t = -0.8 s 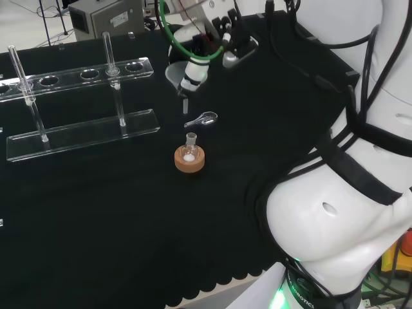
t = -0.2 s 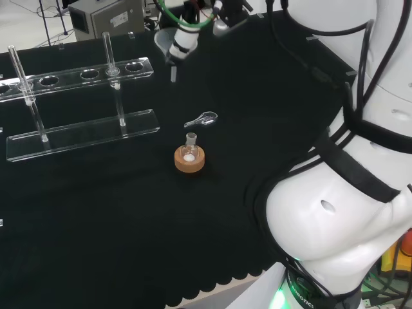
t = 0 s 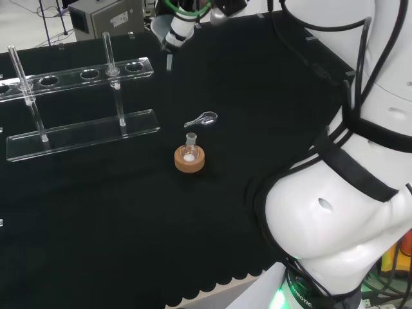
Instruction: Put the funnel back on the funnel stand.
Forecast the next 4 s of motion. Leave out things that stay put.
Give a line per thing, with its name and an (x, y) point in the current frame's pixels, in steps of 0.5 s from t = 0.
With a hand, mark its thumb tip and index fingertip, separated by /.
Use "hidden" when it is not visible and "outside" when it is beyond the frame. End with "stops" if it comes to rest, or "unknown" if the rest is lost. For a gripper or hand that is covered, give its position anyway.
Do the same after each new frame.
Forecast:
translucent plastic funnel: (168, 37) (155, 20) (135, 28) (132, 36) (133, 39) (136, 41) (139, 45) (138, 52) (135, 58)
five-fingered robot hand: (167, 48)/(164, 27) (154, 31)/(151, 10) (133, 38)/(131, 17) (131, 46)/(129, 25) (131, 48)/(129, 28) (134, 50)/(132, 30) (137, 54)/(134, 33) (139, 56)/(131, 32) (139, 54)/(128, 25)

